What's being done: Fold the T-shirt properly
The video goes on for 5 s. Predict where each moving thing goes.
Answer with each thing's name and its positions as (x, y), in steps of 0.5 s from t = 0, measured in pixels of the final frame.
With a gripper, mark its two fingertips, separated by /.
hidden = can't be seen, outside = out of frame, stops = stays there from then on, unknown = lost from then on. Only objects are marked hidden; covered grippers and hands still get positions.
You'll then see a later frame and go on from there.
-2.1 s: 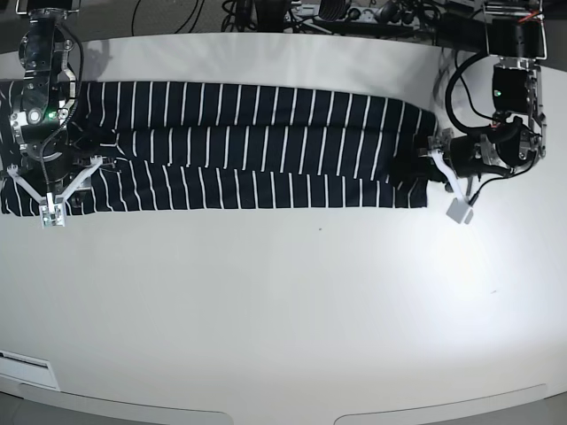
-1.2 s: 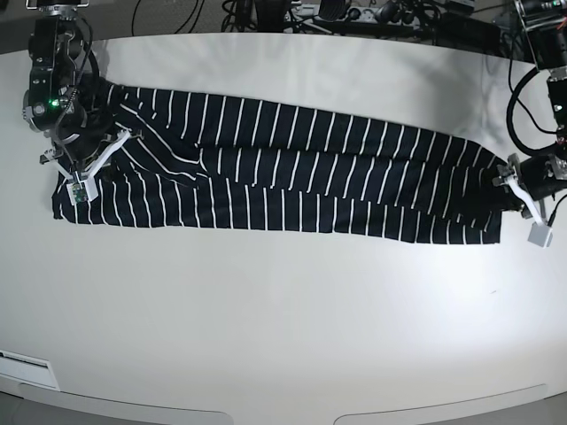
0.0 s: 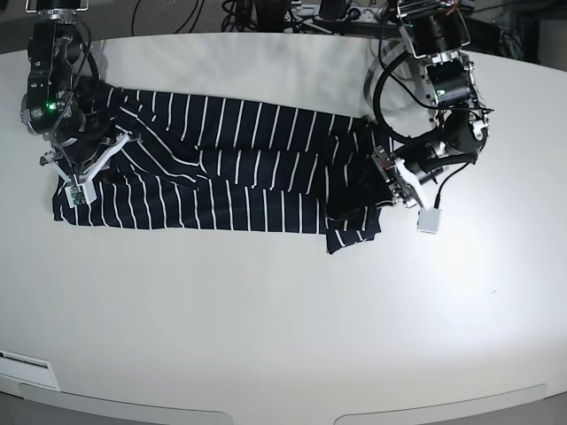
navy striped T-shirt: (218, 165) (211, 165) (211, 165) (213, 165) (224, 167) (235, 169) (241, 170) (240, 173) (207, 185) (155, 202) (184, 207)
robot's left gripper: (333, 218)/(332, 217) (295, 204)/(294, 203) (299, 208)/(291, 199) (301, 195)/(301, 195) (334, 202)/(333, 202) (348, 205)/(347, 205) (347, 204)/(347, 204) (344, 204)/(343, 204) (338, 223)/(321, 217) (348, 217)/(328, 210) (342, 194)/(323, 187)
robot's right gripper: (124, 168)/(123, 168) (124, 168)/(123, 168) (124, 167)/(123, 167) (123, 168)/(122, 168) (92, 233)/(68, 237) (98, 180)/(86, 176) (133, 169)/(125, 169) (147, 171)/(146, 171) (87, 198)/(84, 198) (51, 241)/(48, 242) (148, 243)/(145, 245)

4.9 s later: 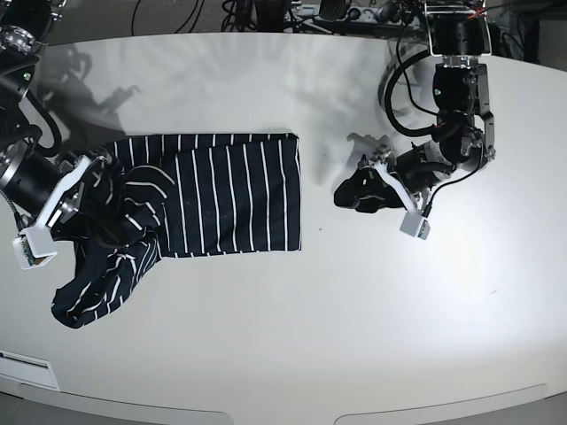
navy striped T-shirt: (180, 207) (202, 206) (227, 191) (243, 182) (243, 182) (244, 188) (256, 210) (287, 207) (293, 207) stops
robot's left gripper: (348, 198)/(329, 192) (329, 190)/(311, 181) (354, 210)/(336, 203) (362, 218)/(362, 218) (283, 177)/(282, 177) (259, 148)/(259, 147) (310, 198)/(310, 197) (337, 244)/(337, 243) (334, 270)/(334, 269) (364, 242)/(364, 241) (376, 97)/(376, 97)
robot's right gripper: (130, 244)/(127, 246) (183, 243)/(180, 245) (303, 172)/(285, 205) (275, 261)/(274, 263) (214, 301)/(213, 302) (193, 259)/(192, 259) (206, 225)/(205, 225) (237, 163)/(236, 164) (228, 207)/(226, 208) (152, 197)/(151, 199) (127, 88)/(125, 89)

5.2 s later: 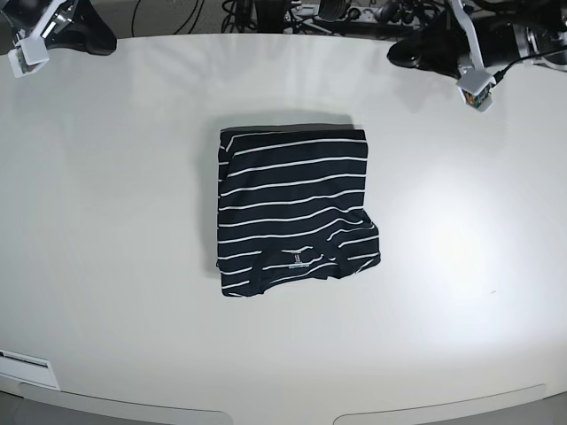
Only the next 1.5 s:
robot's left gripper: (391, 52)/(390, 52) outside outside outside
robot's right gripper: (116, 49)/(115, 50) outside outside outside

